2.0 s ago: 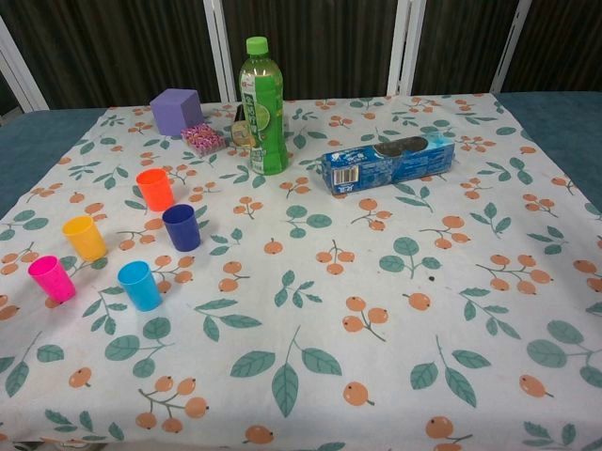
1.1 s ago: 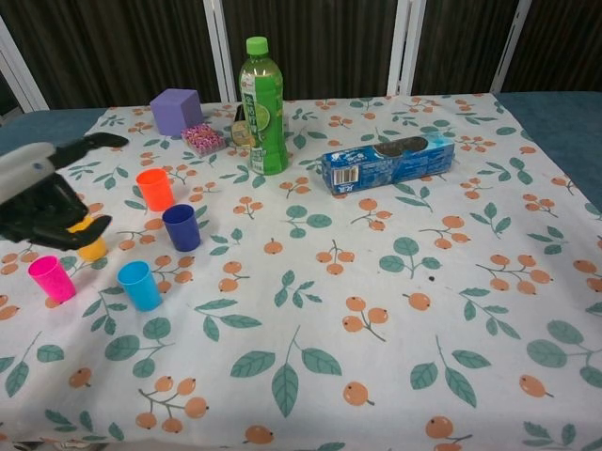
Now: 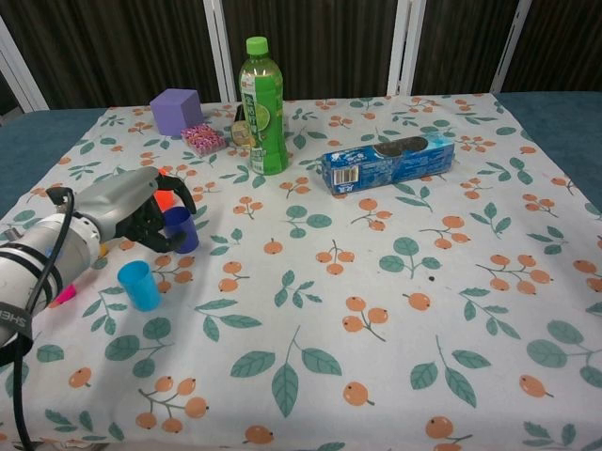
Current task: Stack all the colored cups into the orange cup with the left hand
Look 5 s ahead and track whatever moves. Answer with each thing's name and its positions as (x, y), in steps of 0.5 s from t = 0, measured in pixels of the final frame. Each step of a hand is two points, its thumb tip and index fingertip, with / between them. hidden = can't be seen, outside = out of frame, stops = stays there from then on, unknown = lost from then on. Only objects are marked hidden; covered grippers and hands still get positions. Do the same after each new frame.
dark blue cup: (181, 229) (168, 196) (145, 152) (144, 169) (154, 181) (155, 186) stops
yellow cup: (86, 238) (86, 238) (86, 238) (86, 238) (86, 238) (86, 238) (86, 238) (87, 229) (96, 188) (128, 148) (140, 162)
five-fingered robot hand: (183, 236)/(194, 211) (170, 200)/(179, 178) (149, 157)/(157, 136) (148, 172)/(155, 140) (137, 191)/(147, 142) (91, 228)/(108, 172) (79, 241)/(97, 197) (87, 234)/(98, 211) (98, 192)/(106, 171) (130, 152)/(136, 131) (143, 167)/(149, 146)

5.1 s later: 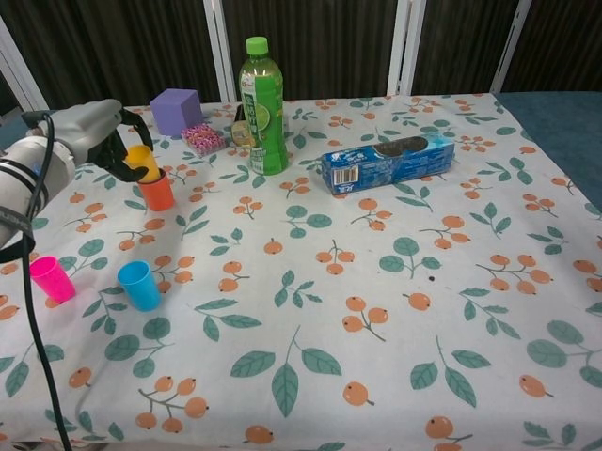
yellow cup: (142, 165) (155, 187) stops
light blue cup: (140, 286) (140, 286) (140, 286) (140, 286) (142, 284) (142, 254) (139, 171) (140, 148) (146, 171) (154, 186) (154, 186)
five-fingered robot hand: (146, 170)/(151, 148) (156, 177)/(162, 113) (142, 214)/(169, 129) (130, 280)/(162, 209) (136, 295)/(159, 254) (139, 265)/(153, 239) (138, 183)/(149, 158) (140, 159)/(149, 135) (146, 173)/(156, 132) (133, 194)/(151, 123) (84, 243)/(116, 162)

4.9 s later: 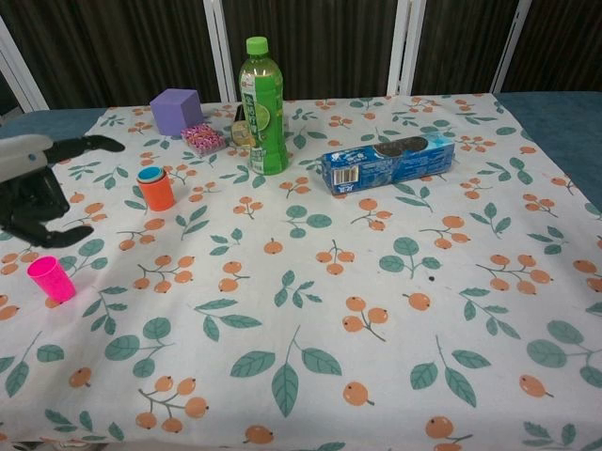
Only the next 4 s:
pink cup: (52, 279) (52, 279) (52, 279) (50, 280) (57, 212) (106, 146) (137, 151) (144, 170) (154, 184)
five-fingered robot hand: (91, 229)/(122, 148) (56, 298)/(93, 217) (48, 298)/(77, 256) (49, 293)/(67, 267) (58, 223)/(71, 200) (110, 155)/(116, 135) (140, 160)/(144, 140) (143, 175)/(144, 145) (134, 170)/(123, 100)

